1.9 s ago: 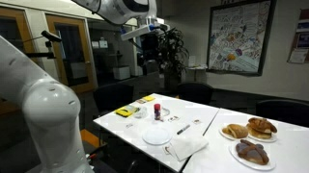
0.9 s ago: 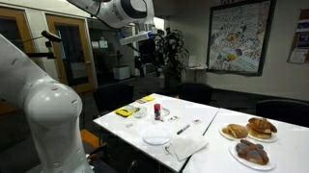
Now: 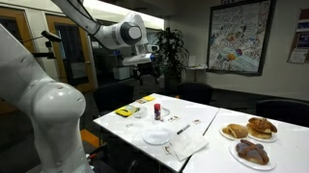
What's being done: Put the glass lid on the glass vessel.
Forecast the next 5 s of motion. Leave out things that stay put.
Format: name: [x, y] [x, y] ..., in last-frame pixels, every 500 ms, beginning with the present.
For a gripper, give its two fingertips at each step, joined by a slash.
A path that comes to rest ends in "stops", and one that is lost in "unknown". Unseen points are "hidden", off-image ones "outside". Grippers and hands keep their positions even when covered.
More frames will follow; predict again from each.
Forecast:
gripper: [158, 84]/[143, 85] [168, 84]/[154, 84] [170, 85]/[156, 85] [171, 85]/[158, 84] [172, 84]/[160, 82] [174, 84]/[163, 82] [170, 89]/[159, 88] [169, 96]/[159, 95] [169, 96]/[159, 94] [167, 101]/[157, 99] [168, 105]/[158, 103]

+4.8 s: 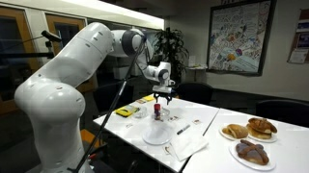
glass lid: [163, 111] [163, 111] [163, 111] [163, 111] [162, 111] [160, 108] [155, 105] [151, 102] [147, 100] [143, 101] [139, 105]
gripper: [168, 104]/[158, 102] [168, 106]/[158, 104] [167, 108]/[158, 106] [164, 108]/[160, 107] [163, 107]/[161, 106] [161, 105]/[160, 105] [157, 100]/[156, 100] [150, 98]/[148, 98] [150, 94]/[148, 95] [144, 97]/[142, 97] [140, 101]/[138, 101]

